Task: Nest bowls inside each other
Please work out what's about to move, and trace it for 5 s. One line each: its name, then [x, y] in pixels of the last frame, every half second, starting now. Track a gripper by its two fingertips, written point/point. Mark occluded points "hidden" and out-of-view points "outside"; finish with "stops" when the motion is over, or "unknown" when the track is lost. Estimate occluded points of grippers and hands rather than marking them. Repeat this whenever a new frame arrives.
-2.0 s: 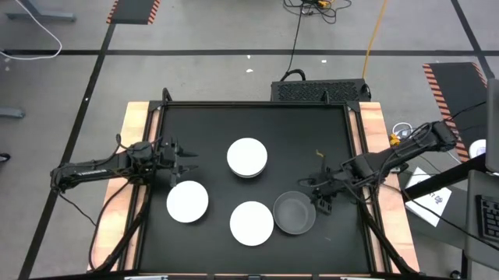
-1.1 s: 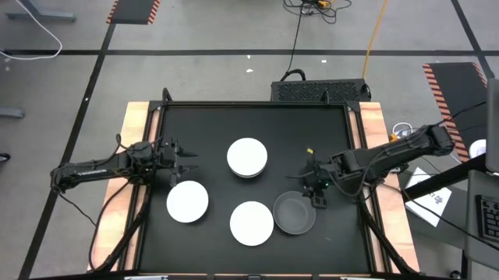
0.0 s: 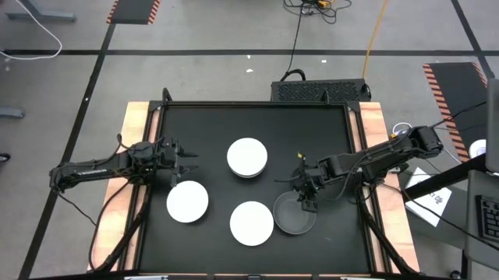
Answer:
gray bowl: [294, 212] [294, 212] [294, 212] [294, 213] [295, 214] [295, 209] [297, 205] [300, 198] [306, 192] [308, 189] [299, 180]
right gripper: [297, 191]/[299, 202] [298, 192]/[300, 202] [297, 191]/[299, 201] [298, 194]/[299, 200] [299, 195]/[299, 198] [299, 191]/[299, 194] [299, 187]/[300, 190] [301, 178]/[302, 181] [308, 172]/[308, 175] [309, 168]/[310, 172] [301, 161]/[302, 163]

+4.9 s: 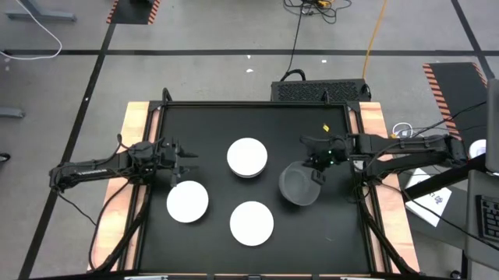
gray bowl: [300, 184] [295, 168] [288, 159] [275, 149] [263, 144] [253, 145] [249, 149] [250, 150] [253, 152] [260, 156] [261, 154]
white bowl: [247, 158] [247, 158] [247, 158] [247, 158] [247, 158] [247, 158] [247, 158] [247, 158] [249, 158] [258, 159] [261, 157]
right gripper: [302, 163]/[302, 166] [299, 149]/[299, 152] [291, 140]/[292, 142] [276, 131]/[278, 133] [263, 125]/[265, 128] [251, 127]/[253, 129] [246, 131]/[249, 133] [246, 132]/[249, 135] [249, 135]/[252, 137] [257, 138]/[260, 140] [259, 136]/[261, 138]

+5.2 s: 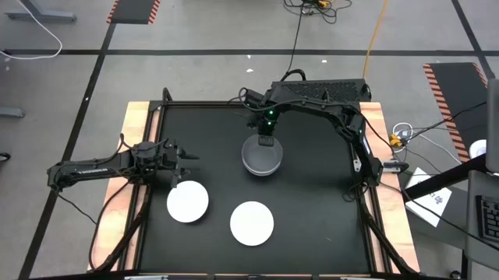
right gripper: [260, 135]/[262, 138] [259, 138]/[261, 140] [260, 138]/[263, 141] [260, 139]/[263, 143] [259, 140]/[263, 146] [258, 141]/[263, 148] [255, 141]/[262, 148] [250, 145]/[254, 154] [265, 149]/[267, 157] [272, 154]/[274, 162] [276, 158]/[278, 166]

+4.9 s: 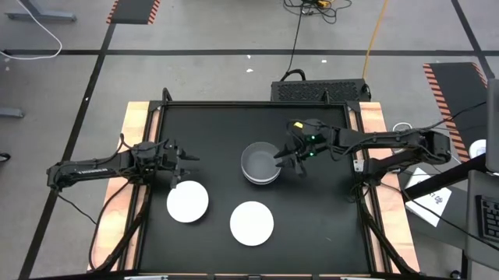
left gripper: [200, 159]/[200, 170] [200, 159]/[200, 170] [200, 159]/[200, 170] [200, 159]/[200, 170] [200, 160]/[199, 171] [200, 159]/[198, 171] [197, 166]/[194, 177] [193, 170]/[191, 181] [188, 171]/[189, 183] [181, 179]/[179, 188] [180, 179]/[177, 192]
right gripper: [274, 157]/[276, 166] [283, 160]/[286, 169] [293, 164]/[296, 172] [300, 166]/[302, 174] stops

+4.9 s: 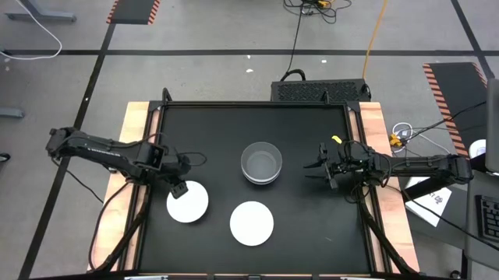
white bowl: [187, 201] [186, 199] [185, 200] [185, 201] [184, 202] [184, 202] [187, 204] [192, 205] [203, 202] [216, 195] [215, 185]
left gripper: [180, 179]/[177, 191] [180, 180]/[177, 193] [179, 181]/[177, 193] [179, 181]/[176, 192] [178, 181]/[176, 192] [177, 183]/[176, 192] [178, 186]/[178, 191] [182, 187]/[182, 190] [198, 182]/[197, 185] [213, 173]/[212, 175] [209, 163]/[208, 165]

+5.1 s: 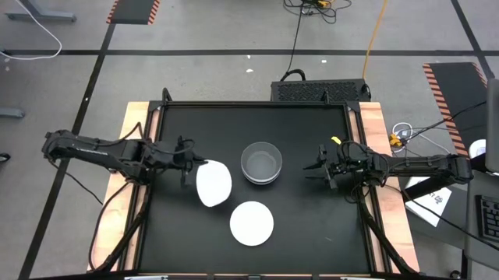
gray bowl: [261, 162] [261, 162] [261, 162] [261, 162] [261, 162] [261, 162] [261, 162] [252, 163] [247, 166] [246, 166] [246, 170]
white bowl: [261, 165] [261, 165] [261, 165] [261, 165] [261, 165] [261, 165] [261, 165] [252, 166] [247, 168] stops
white bowl: [214, 183] [213, 180] [218, 169] [239, 150] [246, 153] [254, 156] [258, 158] [252, 160] [247, 163] [246, 165] [246, 168]
left gripper: [207, 161]/[207, 163] [206, 160]/[205, 163] [208, 149]/[208, 152] [234, 130]/[233, 132] [243, 133]/[242, 136] [253, 137]/[251, 139] [258, 140]/[256, 142] [250, 143]/[247, 145] [245, 147]/[242, 149] [243, 148]/[241, 150] [243, 152]/[240, 153]

